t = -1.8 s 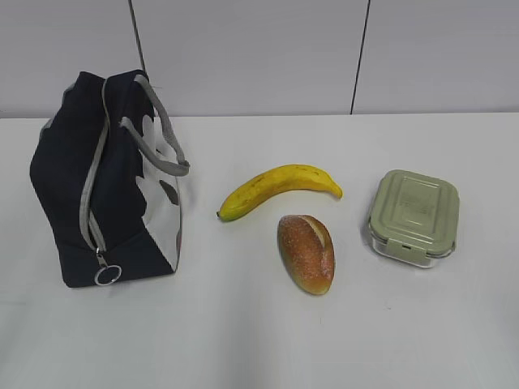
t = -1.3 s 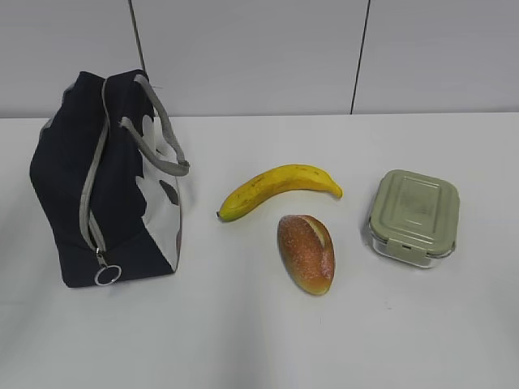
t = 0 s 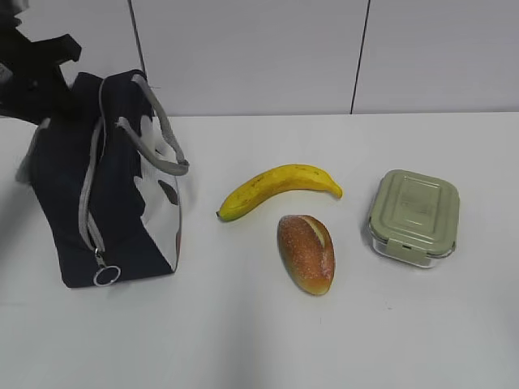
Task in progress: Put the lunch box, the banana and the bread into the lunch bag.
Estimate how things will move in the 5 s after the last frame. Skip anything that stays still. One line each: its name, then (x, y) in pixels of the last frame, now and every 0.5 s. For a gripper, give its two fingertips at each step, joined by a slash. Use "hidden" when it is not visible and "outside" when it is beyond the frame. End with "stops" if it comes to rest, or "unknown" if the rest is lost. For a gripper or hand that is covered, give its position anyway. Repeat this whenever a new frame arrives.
robot's left gripper: (60, 124)/(81, 116) (78, 121)/(78, 121) (92, 116)/(92, 116) stops
robot's right gripper: outside outside outside outside outside (483, 202)/outside (464, 214)/(495, 230) (446, 206)/(467, 224) (442, 204)/(462, 221) (441, 204)/(462, 223) (440, 213)/(468, 236)

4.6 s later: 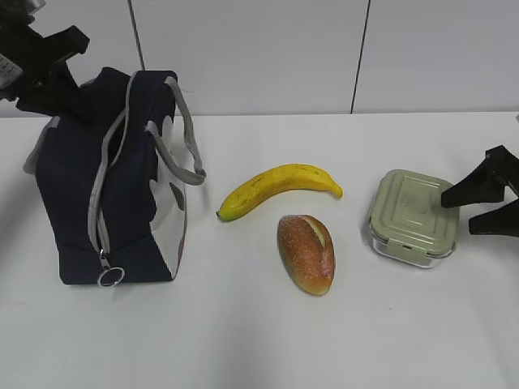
navy lunch bag: (112, 176) (112, 176) (112, 176) (111, 177) (117, 175) (128, 171) (133, 168) stops
green-lidded lunch box: (414, 218) (414, 218) (412, 218) (410, 219) (397, 203) (348, 140) (264, 78) (208, 80) (203, 134) (169, 150) (148, 183)
robot's left gripper: (93, 119)/(93, 119) (93, 119)/(93, 119) (93, 120)/(93, 120) (92, 121)/(92, 121) (99, 117)/(99, 117) (111, 106)/(111, 106) (119, 97)/(119, 97) (122, 93)/(122, 93) (123, 94)/(123, 94) (125, 99)/(125, 99) (124, 101)/(124, 101)
robot's right gripper: (441, 206)/(464, 226) (438, 214)/(466, 236) (428, 215)/(452, 236) (426, 213)/(440, 227) (417, 204)/(428, 219) (366, 147)/(379, 163) (290, 14)/(305, 39) (214, 57)/(236, 79) (214, 108)/(238, 120) (168, 125)/(196, 134) (129, 164)/(157, 172)

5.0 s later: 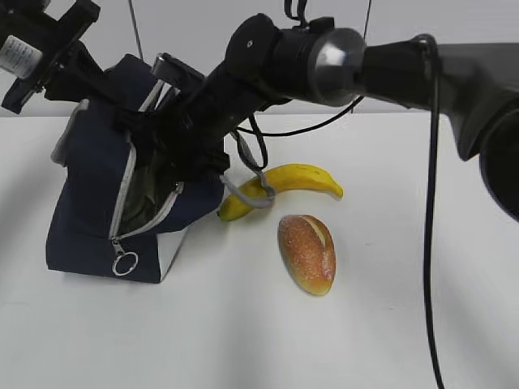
green-lidded lunch box: (146, 186) (136, 192) (136, 198) stops
yellow banana: (278, 187) (278, 187) (278, 187) (278, 187) (278, 187) (278, 187) (278, 187) (278, 187) (278, 187) (281, 176) (301, 126)
robot's left gripper: (123, 102)/(123, 102) (115, 109)/(115, 109) (116, 109)/(116, 109) (116, 110)/(116, 110) (116, 110)/(116, 110) stops
robot's right gripper: (126, 167)/(155, 175) (108, 164)/(144, 181) (173, 102)/(208, 114) (254, 61)/(291, 58) (298, 135)/(335, 126) (289, 122)/(330, 131) (276, 148)/(308, 168) (262, 161)/(288, 185) (259, 171)/(282, 194) (260, 171)/(274, 186) (291, 121)/(309, 129)

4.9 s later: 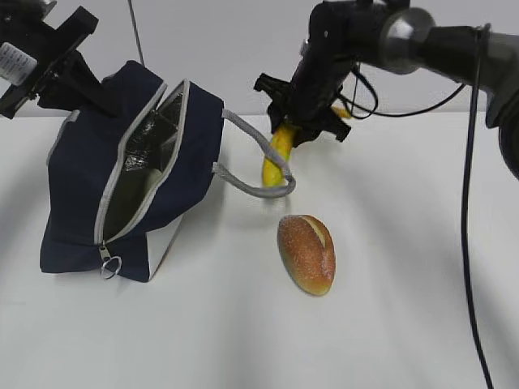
yellow banana: (294, 141) (321, 79) (285, 92) (233, 123) (187, 151) (163, 170) (152, 177) stops
robot's right gripper: (273, 136)/(290, 147) (322, 68)/(344, 69) (251, 28)/(272, 38) (170, 79)/(197, 86) (155, 123)/(182, 130) (138, 153)/(164, 161) (125, 130)/(166, 146) (164, 139)/(206, 141) (249, 150)/(292, 139) (307, 229)/(346, 222) (289, 257)/(329, 251)

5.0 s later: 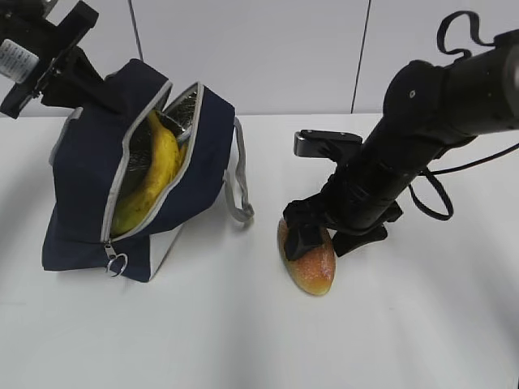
yellow banana: (153, 175) (153, 175) (153, 176) (154, 177) (154, 178) (156, 177) (156, 175) (156, 173) (156, 173) (156, 173) (163, 170)
brown bread roll: (307, 254) (298, 226) (262, 196) (205, 165) (159, 145) (148, 154) hidden hidden hidden hidden hidden
robot's right gripper: (290, 256)/(330, 249) (281, 242)/(309, 238) (280, 154)/(308, 148) (182, 131)/(214, 133) (145, 141)/(176, 151) (129, 141)/(172, 155) (154, 125)/(197, 133) (189, 107)/(231, 112) (216, 134)/(253, 145) (214, 146)/(247, 160) (219, 149)/(222, 150)

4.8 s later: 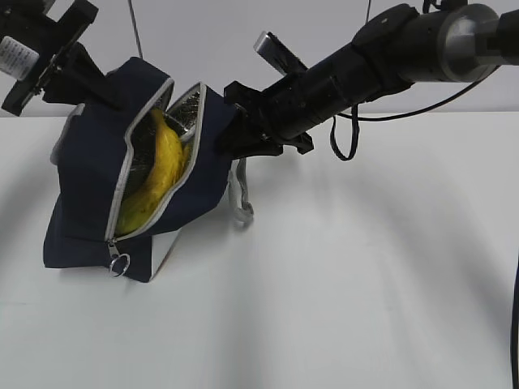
navy lunch bag: (138, 169) (162, 160) (199, 148) (251, 136) (261, 151) (268, 155) stops
yellow banana: (156, 173) (179, 163) (213, 154) (259, 148) (265, 166) (275, 170) stops
robot's left gripper: (123, 107)/(123, 107) (123, 106)/(123, 106) (168, 84)/(168, 84) (219, 71)/(219, 71) (224, 97)/(224, 97) (222, 97)/(223, 96) (216, 106)/(231, 85) (160, 94)/(182, 77) (146, 77)/(169, 60) (154, 79)/(177, 62) (148, 84)/(171, 69)
robot's right gripper: (214, 149)/(228, 156) (219, 146)/(219, 146) (265, 84)/(266, 84) (299, 79)/(300, 80) (295, 99)/(295, 99) (318, 116)/(319, 116) (321, 74)/(347, 76) (300, 31)/(331, 21) (324, 92)/(356, 73) (345, 151)/(378, 133) (352, 215)/(383, 198)

